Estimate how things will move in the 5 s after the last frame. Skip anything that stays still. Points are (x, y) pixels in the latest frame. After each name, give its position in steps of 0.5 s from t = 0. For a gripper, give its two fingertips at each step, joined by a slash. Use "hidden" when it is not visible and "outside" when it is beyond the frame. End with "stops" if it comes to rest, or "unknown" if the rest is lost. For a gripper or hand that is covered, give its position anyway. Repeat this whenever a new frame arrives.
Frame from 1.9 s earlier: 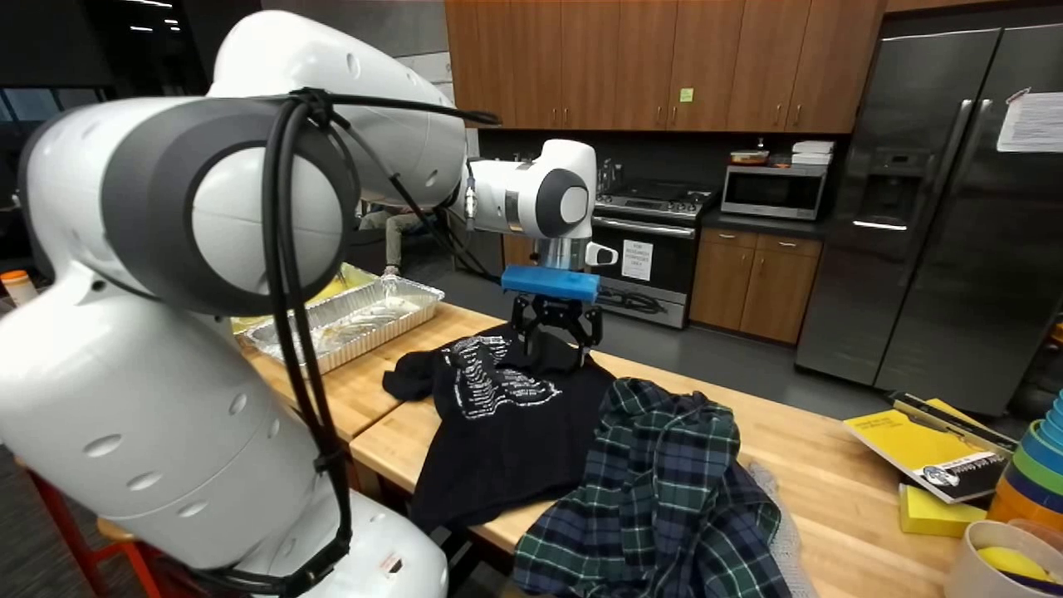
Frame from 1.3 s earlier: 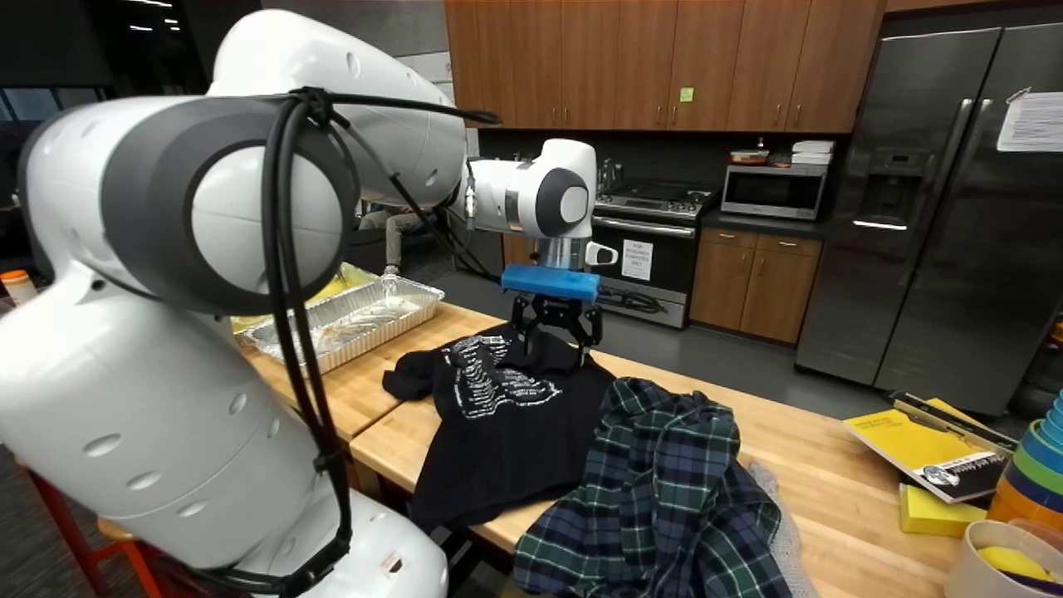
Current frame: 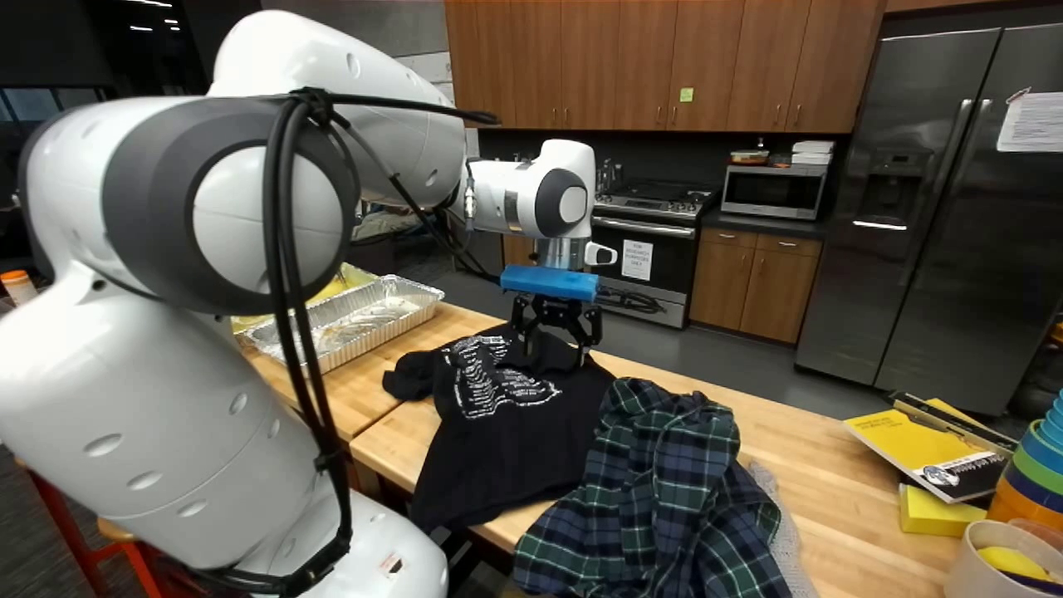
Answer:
green plaid flannel shirt: (654, 502) (654, 503) (654, 504) (654, 503) (654, 495) (654, 487) (638, 468) (599, 433) (568, 419) (551, 438) (538, 452)
gray crocheted cat: (728, 527) (728, 527) (728, 527) (727, 526) (727, 526) (726, 525) (721, 524) (708, 520) (700, 518) stops
gripper: (578, 367)/(530, 357) (586, 368)/(544, 371) (620, 392)/(585, 400) (680, 424)/(654, 431) (663, 406)/(659, 407) (668, 358)/(667, 359) (656, 299)/(655, 300) (619, 231)/(618, 232) (560, 221)/(559, 222) (519, 225)/(514, 231) (546, 228)/(529, 249)

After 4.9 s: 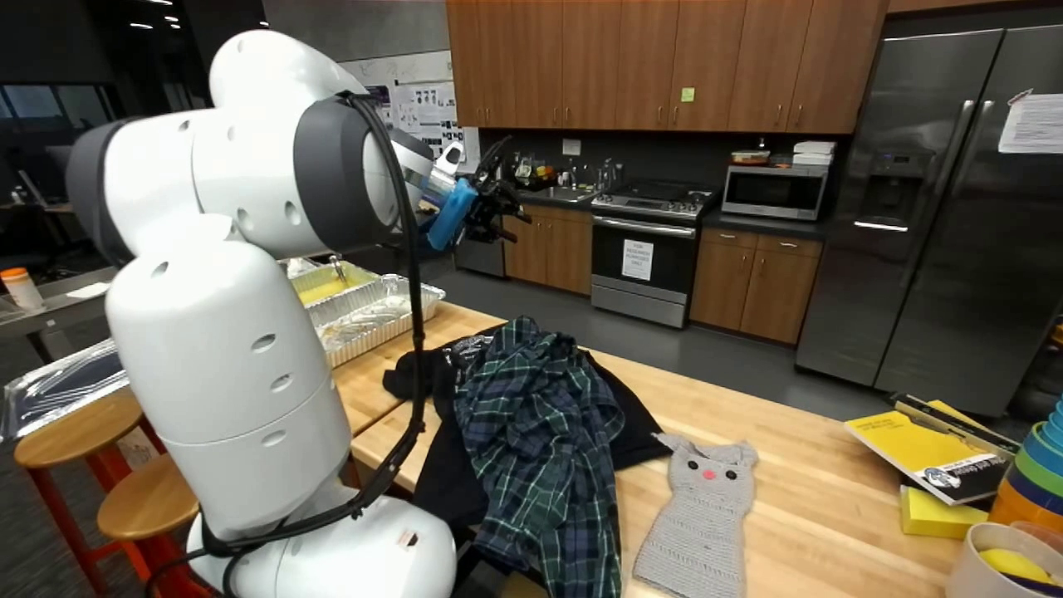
gripper: (532, 222)/(519, 239) (586, 270)/(553, 290) (614, 349)/(574, 365) (646, 390)/(602, 403) (627, 385)/(591, 407) (617, 375)/(591, 405) (603, 373)/(585, 404) (606, 385)/(590, 410) (605, 393)/(599, 401) (617, 388)/(616, 390) (660, 394)/(658, 395)

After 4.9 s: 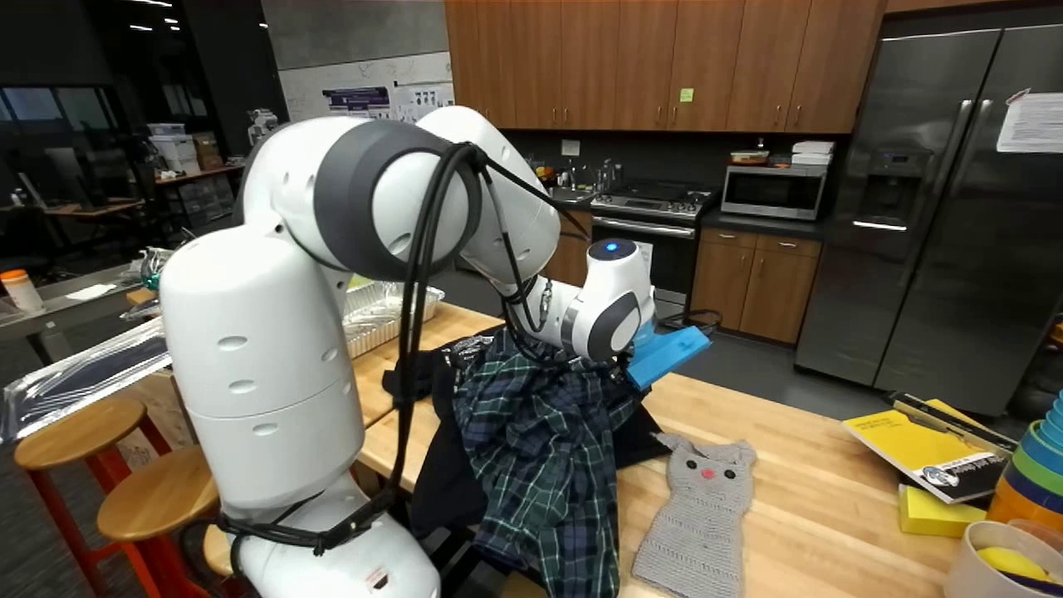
green plaid flannel shirt: (540, 453) (548, 461) (561, 470) (571, 472) (583, 465) (598, 463) (623, 468) (654, 479) (664, 495) (661, 503) (661, 503)
black printed t-shirt: (507, 419) (510, 422) (517, 428) (522, 432) stops
gray crocheted cat: (698, 518) (698, 518) (701, 522) (712, 534) (718, 538) (718, 539) (720, 541) (725, 547) hidden hidden hidden
gripper: (648, 390)/(646, 392) (694, 413)/(691, 414) (731, 453)/(728, 453) (765, 454)/(762, 454) (798, 421)/(794, 421) (822, 394)/(818, 393) (899, 380)/(895, 379) (956, 371)/(948, 369) (892, 381)/(847, 369) (745, 370)/(691, 364) (656, 355)/(610, 363)

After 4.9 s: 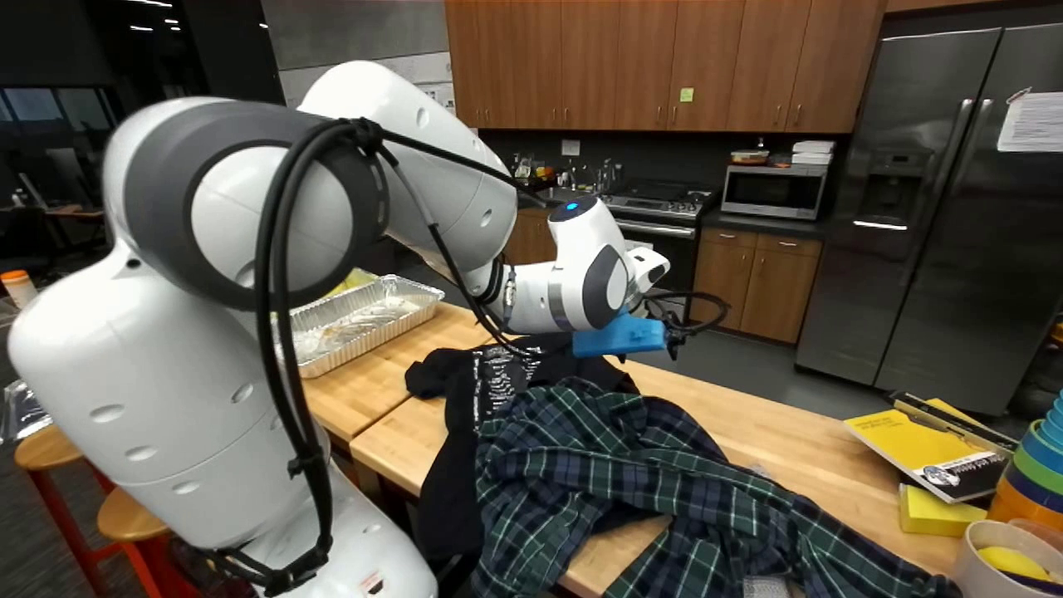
green plaid flannel shirt: (661, 503) (661, 503) (661, 503) (661, 503) (661, 503) (661, 503) (661, 503) (661, 503) (663, 500) (665, 490) (667, 480)
gripper: (672, 357)/(625, 361) (620, 348)/(579, 364) (567, 335)/(534, 358) (540, 358)/(513, 380) (589, 383)/(556, 403) (587, 389)/(556, 409) (579, 390)/(559, 405) (575, 394)/(573, 396) (587, 385)/(586, 386) (625, 332)/(624, 332) (636, 303)/(636, 303)

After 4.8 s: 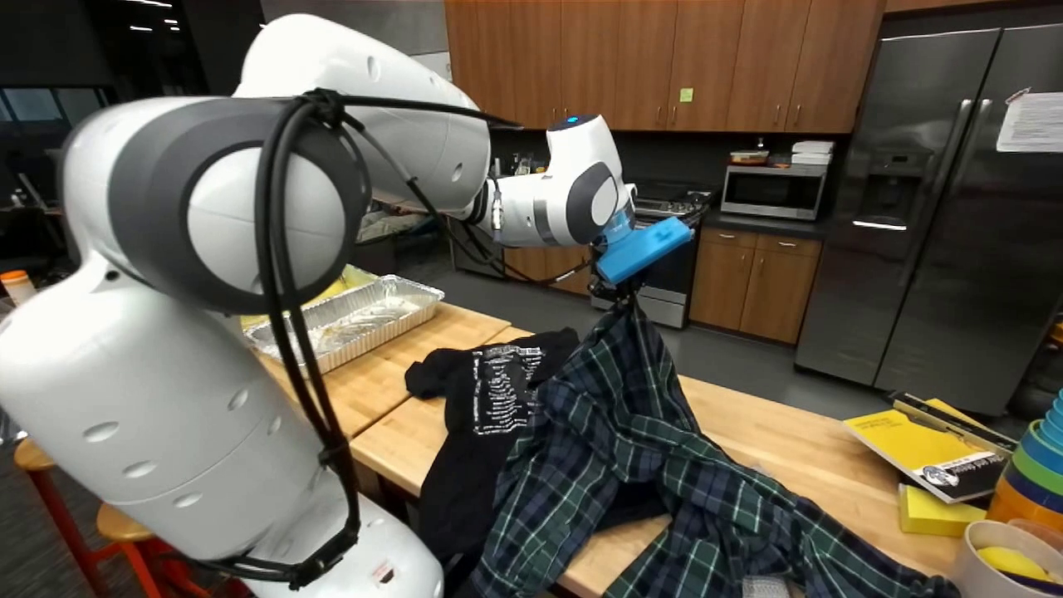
green plaid flannel shirt: (666, 483) (668, 475) (674, 460) (677, 438) (666, 418) (648, 403) (611, 385) (584, 381) (592, 427) (593, 445) (593, 445)
gray crocheted cat: hidden hidden hidden (723, 548) (717, 545) (706, 538) (692, 531) (682, 527) stops
gripper: (635, 310)/(634, 310) (637, 292)/(636, 293) (627, 244)/(626, 245) (608, 177)/(607, 178) (607, 135)/(607, 135) (593, 118)/(592, 119) (551, 104)/(550, 104) (540, 116)/(539, 117) (532, 184)/(527, 190) (510, 205)/(494, 226) (529, 241)/(503, 266)

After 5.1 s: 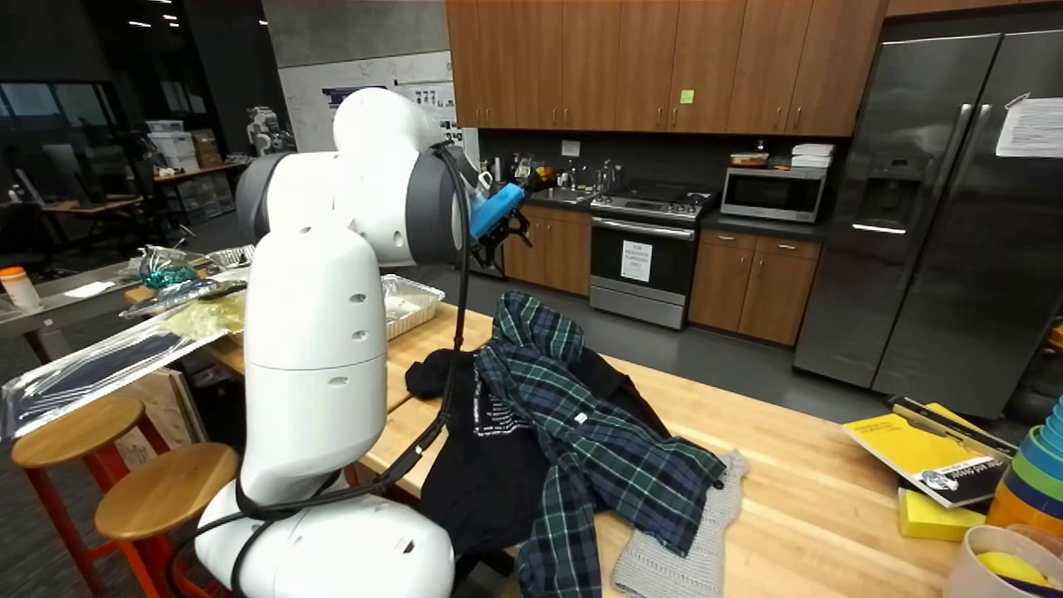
green plaid flannel shirt: (593, 445) (593, 445) (593, 445) (593, 445) (593, 445) (593, 445) (593, 445) (593, 445) (593, 445) (586, 445) (563, 444)
gripper: (531, 247)/(505, 272) (532, 290)/(511, 318) (524, 342)/(499, 371) (544, 361)/(513, 392) (562, 379)/(529, 408) (542, 395)/(513, 425) (544, 409)/(516, 439) (548, 428)/(536, 441) (544, 430)/(544, 431) (540, 415)/(539, 416) (514, 378)/(513, 379)

